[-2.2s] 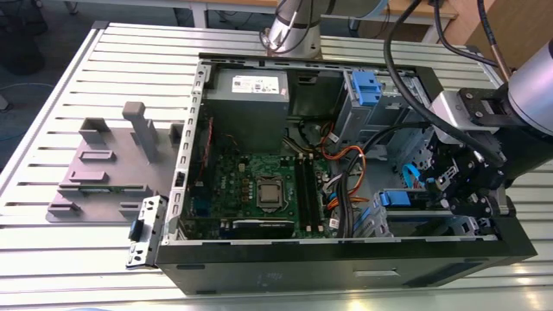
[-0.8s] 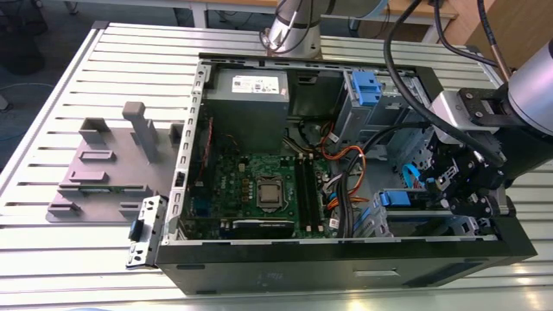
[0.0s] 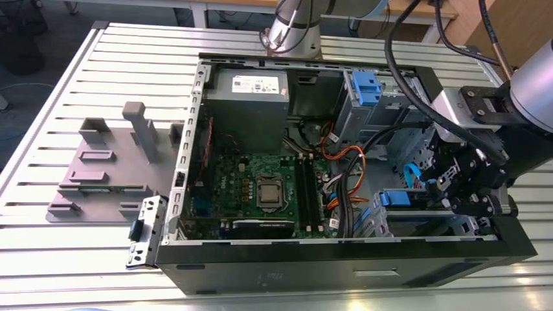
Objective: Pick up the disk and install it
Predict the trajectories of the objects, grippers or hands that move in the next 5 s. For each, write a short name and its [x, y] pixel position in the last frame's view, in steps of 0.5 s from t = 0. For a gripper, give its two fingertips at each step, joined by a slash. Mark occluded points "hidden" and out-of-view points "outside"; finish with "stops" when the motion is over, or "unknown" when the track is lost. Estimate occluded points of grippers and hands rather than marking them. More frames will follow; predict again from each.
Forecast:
gripper: [428, 179]/[436, 202] [431, 177]/[439, 200] [431, 177]/[439, 201] [432, 176]/[441, 200] [433, 175]/[442, 199] [435, 176]/[444, 200] [442, 170]/[452, 194] [442, 170]/[452, 194] [441, 171]/[451, 196] [440, 174]/[449, 198] [436, 168]/[445, 191]

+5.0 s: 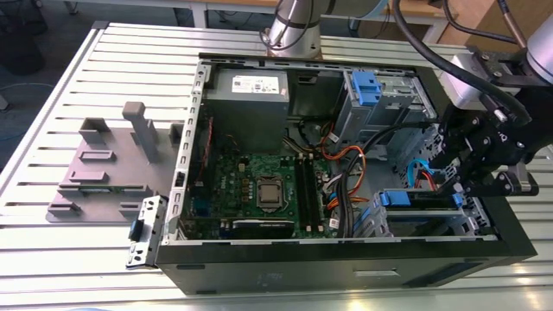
gripper: [436, 168]/[445, 191] [435, 166]/[444, 190] [435, 168]/[444, 191] [435, 168]/[444, 191] [436, 172]/[442, 187] stops

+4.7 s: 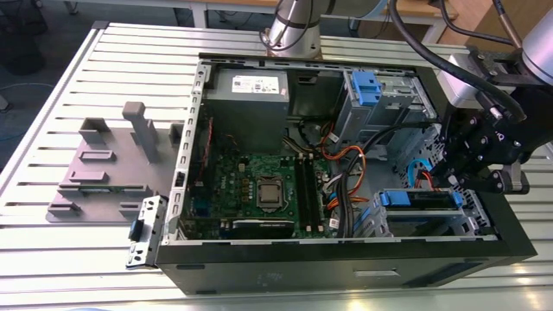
gripper: [437, 175]/[440, 184] [436, 172]/[442, 187] [436, 172]/[441, 187] [433, 175]/[439, 189] [433, 175]/[438, 189] [434, 178]/[437, 187] [435, 181]/[436, 185] [434, 181]/[436, 185] [427, 181]/[428, 185] stops

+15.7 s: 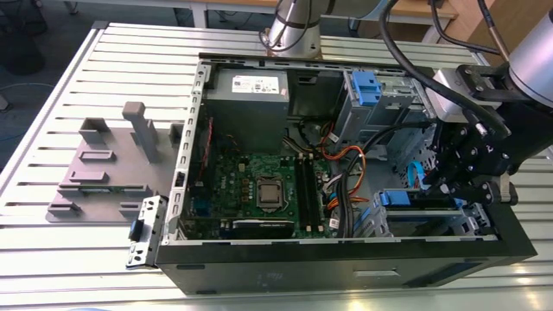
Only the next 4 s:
gripper: [430, 183]/[433, 192] [432, 187]/[433, 192] [433, 190]/[433, 190] [433, 190]/[433, 191] [433, 190]/[433, 191] [432, 191]/[432, 192] stops

